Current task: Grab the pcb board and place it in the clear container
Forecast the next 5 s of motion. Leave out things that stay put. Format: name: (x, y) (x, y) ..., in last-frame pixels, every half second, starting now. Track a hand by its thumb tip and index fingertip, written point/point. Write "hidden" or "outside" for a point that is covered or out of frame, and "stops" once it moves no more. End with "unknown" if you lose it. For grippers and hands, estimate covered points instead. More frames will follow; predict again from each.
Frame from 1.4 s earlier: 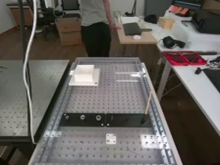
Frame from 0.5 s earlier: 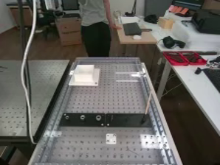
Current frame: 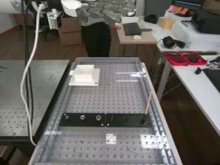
five-fingered robot hand: (115, 7)/(132, 6) (116, 37)/(132, 41) (116, 68)/(132, 76) (116, 89)/(132, 100) (118, 102)/(129, 107) (118, 111)/(127, 112) (116, 112)/(125, 112) (115, 113)/(122, 112) (114, 114)/(121, 113) (113, 115)/(119, 115) (112, 116)/(118, 116)
human hand, black glove on the left: outside outside outside (113, 18)/(118, 22) (115, 22)/(120, 25) (116, 25)/(121, 27) (115, 26)/(120, 28) (115, 27)/(120, 29) (114, 28)/(119, 29) stops

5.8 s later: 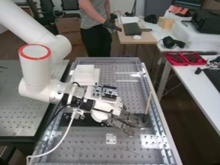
five-fingered robot hand: (111, 117)/(116, 117) (111, 117)/(115, 118) (112, 116)/(116, 117) (114, 96)/(118, 97) (115, 60)/(119, 60) (121, 53)/(124, 54) (125, 65)/(130, 65) (123, 65)/(132, 67) (121, 57)/(134, 60) (119, 48)/(137, 54) (116, 38)/(136, 47)
human hand, black glove on the left: (114, 30)/(117, 30) (114, 30)/(117, 31) (115, 27)/(118, 27) (114, 16)/(117, 16) (115, 9)/(117, 9) (117, 15)/(120, 14) (118, 19)/(121, 19) (116, 17)/(121, 16) (114, 9)/(120, 9) (112, 2)/(118, 2) outside
human hand, bare on the right: (112, 31)/(121, 29) (112, 31)/(121, 28) (112, 31)/(121, 28) (112, 31)/(121, 28) (112, 31)/(121, 28) (112, 31)/(121, 28) (112, 31)/(121, 28) (114, 31)/(123, 29) (120, 31)/(127, 29) (125, 31)/(131, 29) (126, 31)/(131, 30)

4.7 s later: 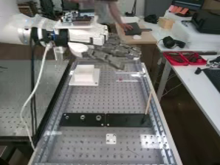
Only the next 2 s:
five-fingered robot hand: (116, 42)/(137, 51) (115, 36)/(136, 45) (114, 36)/(135, 45) (113, 33)/(134, 41) (110, 29)/(131, 34)

